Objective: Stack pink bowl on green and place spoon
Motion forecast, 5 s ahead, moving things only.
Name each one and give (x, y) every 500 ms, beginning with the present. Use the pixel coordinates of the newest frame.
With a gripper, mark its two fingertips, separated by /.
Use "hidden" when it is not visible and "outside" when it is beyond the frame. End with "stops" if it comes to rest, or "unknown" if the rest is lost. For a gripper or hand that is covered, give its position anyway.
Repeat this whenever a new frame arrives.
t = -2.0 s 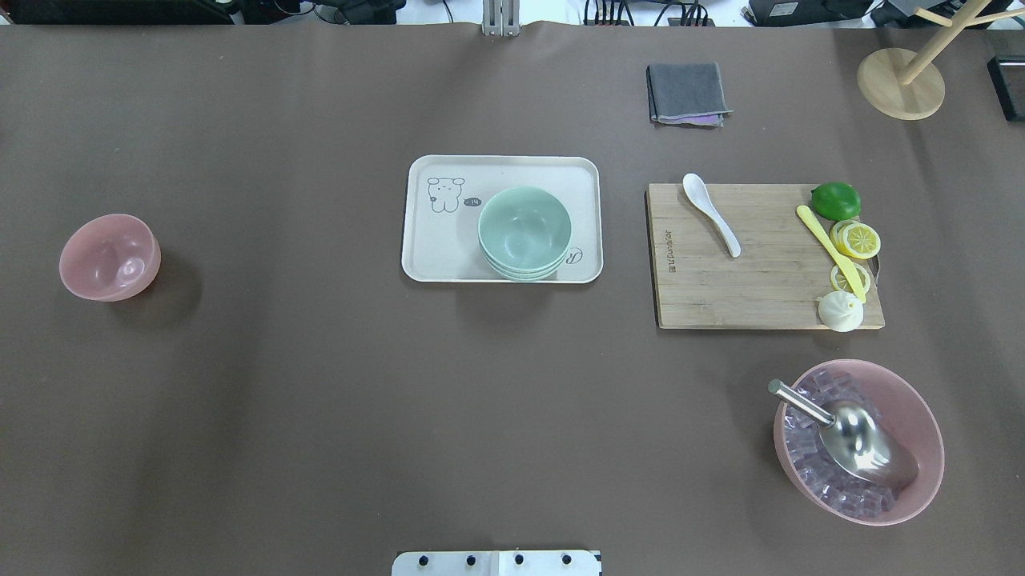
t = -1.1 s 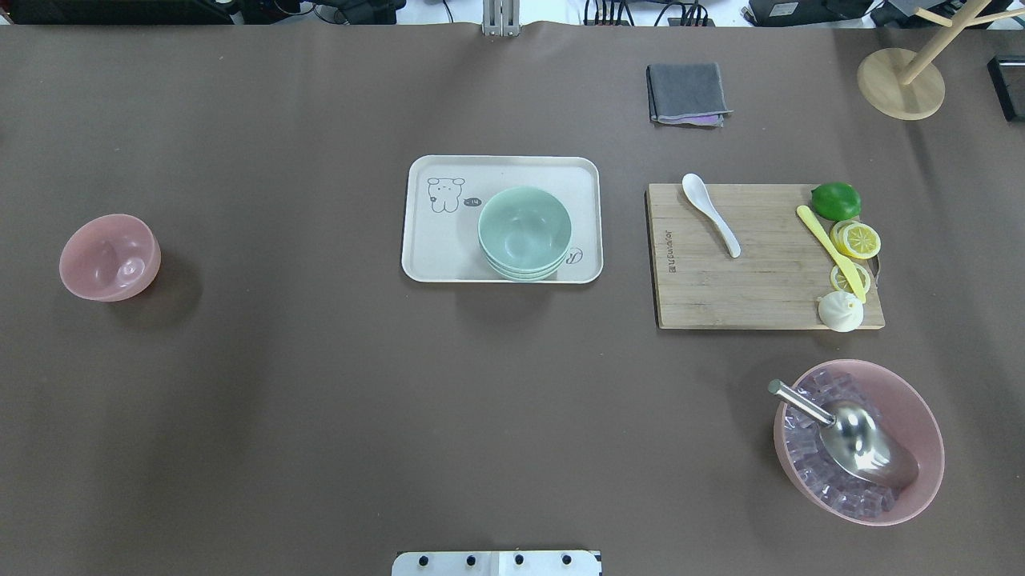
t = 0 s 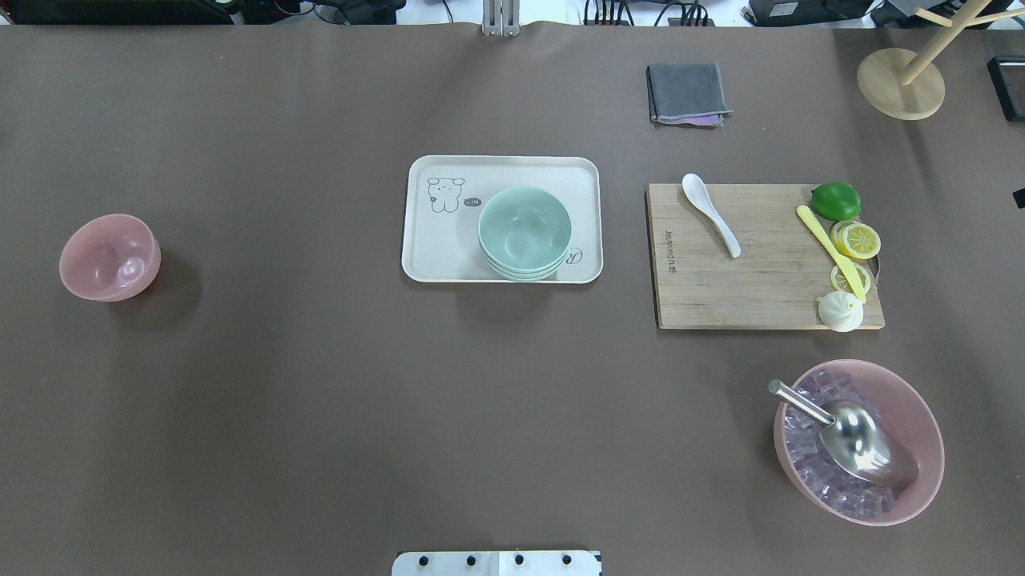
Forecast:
small pink bowl: (110, 258) (110, 258) (110, 258) (110, 258) (114, 254) (137, 236) (184, 202) (249, 177) (377, 182) (505, 186) (530, 202)
robot's left gripper: outside outside outside/(37, 225) (33, 232)/(81, 238) (61, 242)/(89, 245) (79, 242)/(81, 242) (108, 218)/(110, 219) (209, 173)/(211, 173) (368, 183)/(370, 182) (469, 197)/(472, 196) (480, 211)/(482, 211)
robot's right gripper: (1019, 200)/outside (968, 190)/outside (923, 193)/(985, 180) stops

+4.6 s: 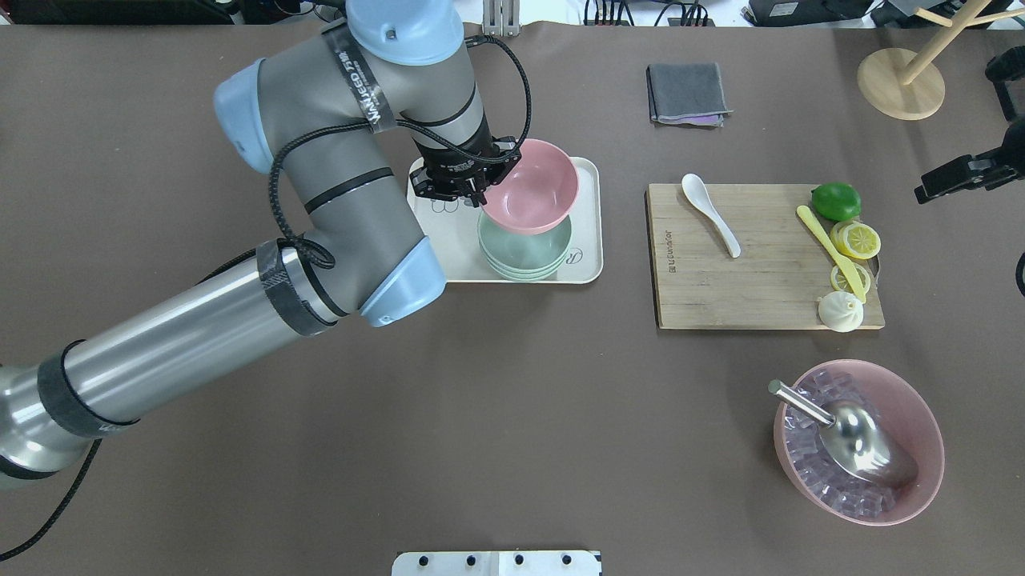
small pink bowl: (530, 187) (530, 206) (530, 222) stops
robot's left gripper: (476, 198)/(478, 197) (481, 217)/(483, 216) (481, 230)/(483, 229) (477, 233)/(480, 232) (481, 235)/(483, 234) (458, 227)/(491, 218) (419, 222)/(480, 205) (255, 191)/(322, 188) (57, 153)/(125, 167) outside outside
robot's right gripper: (921, 195)/(983, 183) (920, 196)/(983, 182) (921, 195)/(983, 182) (920, 195)/(983, 182) (920, 196)/(983, 182) (920, 196)/(982, 182) (908, 199)/(970, 184) (862, 198)/(921, 184) (785, 214)/(841, 193) (733, 237)/(784, 212) (715, 239)/(762, 216)

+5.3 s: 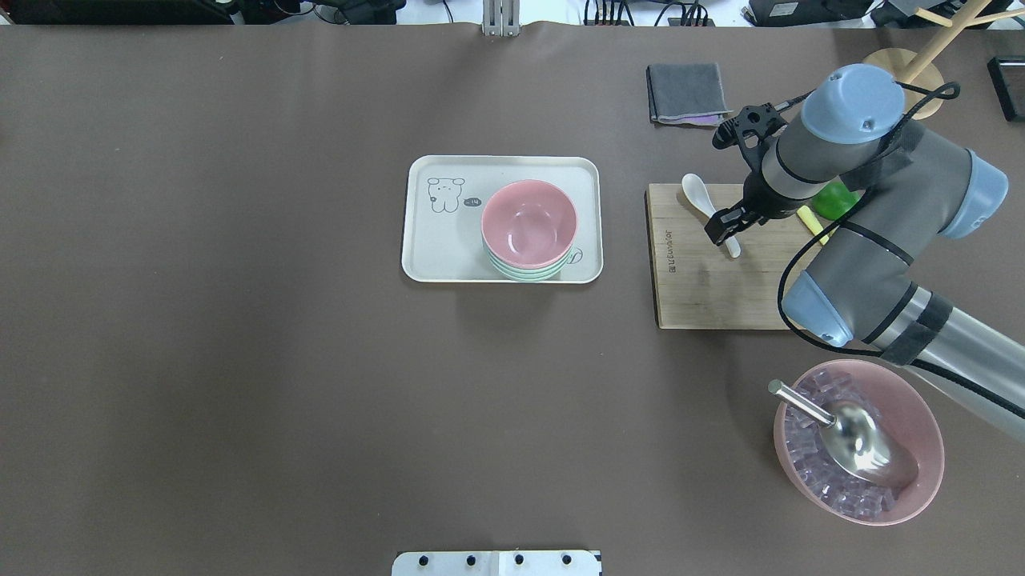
white ceramic spoon: (710, 213) (710, 213) (710, 213) (709, 213) (705, 210) (690, 189) (640, 163) (590, 165) (563, 196) (536, 227) (528, 240)
robot's right gripper: (716, 239)/(757, 218) (712, 234)/(743, 218) (707, 232)/(734, 219) (708, 235)/(730, 224) (715, 233)/(723, 228) (707, 217)/(715, 213) (644, 179)/(655, 177) (559, 185)/(571, 184) (520, 223)/(532, 222) (526, 236)/(538, 235) (524, 237)/(535, 236)

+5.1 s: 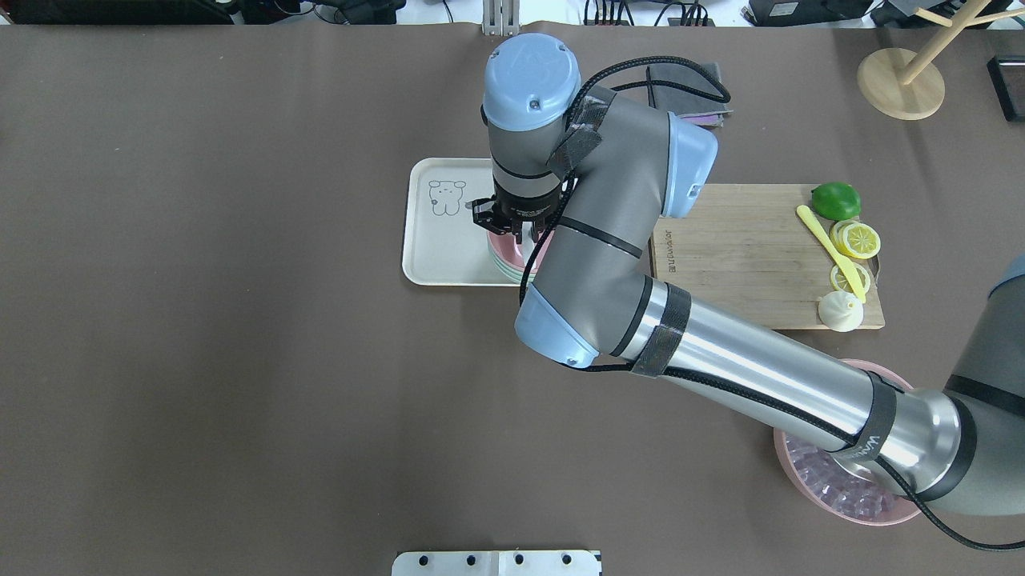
white ceramic spoon: (527, 242) (532, 243) (546, 250) stops
robot's right gripper: (522, 237)/(533, 236) (525, 242)/(537, 240) (542, 251)/(554, 250) (529, 252)/(567, 248) (532, 217)/(596, 211) (629, 144)/(695, 135) (792, 100)/(858, 92) (1009, 131)/outside outside outside outside

